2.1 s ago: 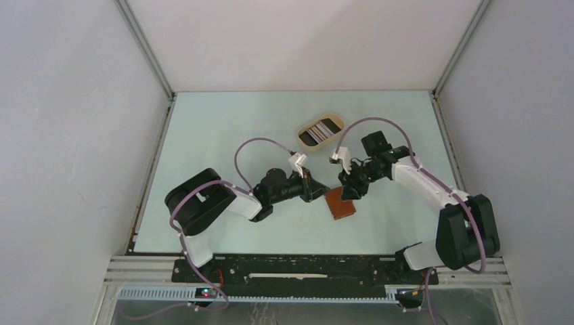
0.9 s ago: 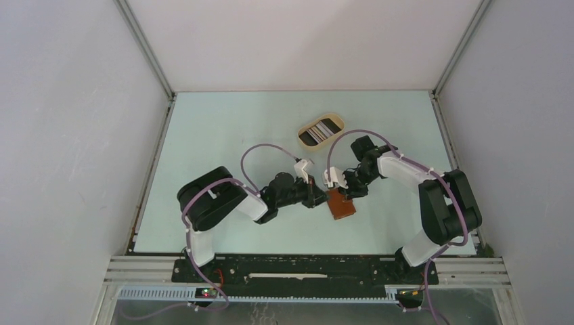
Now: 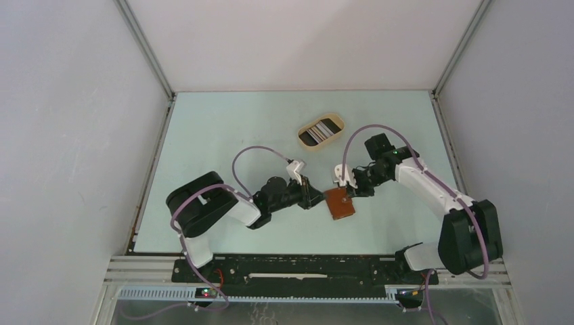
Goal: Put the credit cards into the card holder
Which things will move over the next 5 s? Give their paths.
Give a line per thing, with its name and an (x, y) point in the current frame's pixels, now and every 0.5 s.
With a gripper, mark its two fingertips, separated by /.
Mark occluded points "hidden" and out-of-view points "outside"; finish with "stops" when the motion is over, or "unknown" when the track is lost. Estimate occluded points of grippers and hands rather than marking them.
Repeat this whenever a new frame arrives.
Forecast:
robot's left gripper: (326, 195)/(327, 195) (323, 178)/(327, 179) (324, 186)/(326, 187) (317, 190)/(319, 190) (299, 166)/(313, 174) (305, 173)/(314, 179) (307, 174)/(316, 180) (309, 175)/(316, 181) (314, 179)/(317, 182) (333, 185)/(333, 185) (336, 192)/(336, 192)
robot's right gripper: (346, 197)/(346, 196) (348, 224)/(348, 224) (352, 211)/(352, 211) (359, 199)/(359, 198) (342, 197)/(344, 179) (346, 198)/(348, 184) (345, 193)/(345, 181) (345, 194)/(345, 185) (345, 192)/(345, 192) stops

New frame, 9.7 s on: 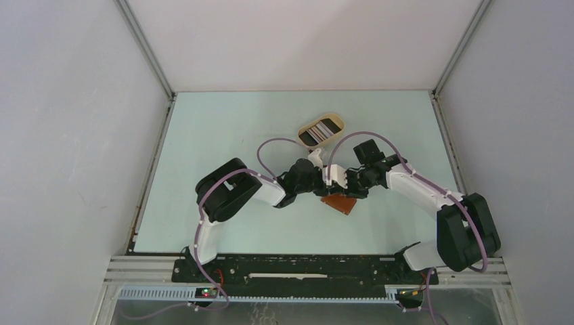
robot's left gripper: (341, 189)/(341, 189) (341, 189)/(341, 189) (341, 189)/(341, 189) (341, 189)/(341, 189) (339, 190)/(339, 190) (338, 191)/(338, 191) (338, 192)/(338, 192) (337, 192)/(337, 192) (331, 192)/(331, 192) (322, 193)/(322, 193) (316, 191)/(316, 191)

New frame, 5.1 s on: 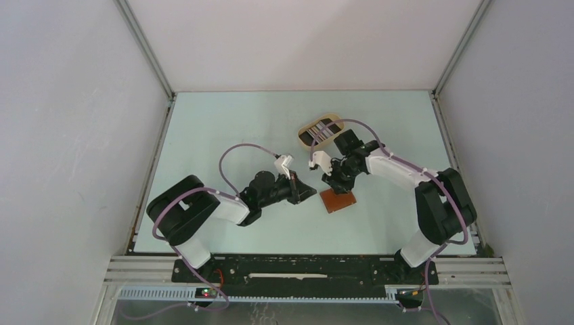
robot's left gripper: (316, 190)/(316, 190) (317, 187)/(317, 187) (317, 186)/(317, 186) (317, 185)/(317, 185) (317, 186)/(317, 186) (315, 202)/(320, 202) (318, 198)/(323, 197) (322, 199)/(326, 198) (321, 195)/(322, 194) (322, 193)/(322, 193) (322, 189)/(322, 189)

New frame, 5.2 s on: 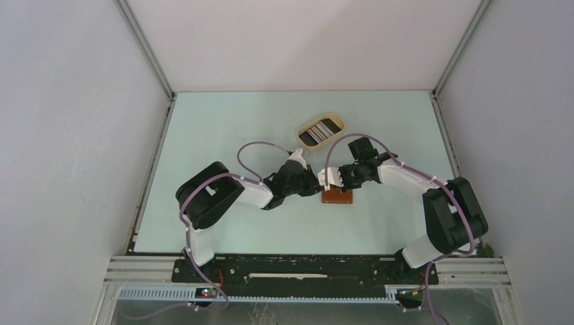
robot's left gripper: (323, 187)/(323, 187) (315, 180)/(322, 181) (328, 183)/(328, 183) (331, 189)/(331, 189) (330, 191)/(330, 191) (330, 191)/(330, 191) (330, 191)/(330, 191) (326, 188)/(326, 188) (326, 185)/(327, 185) (324, 185)/(326, 185) (315, 178)/(317, 179)

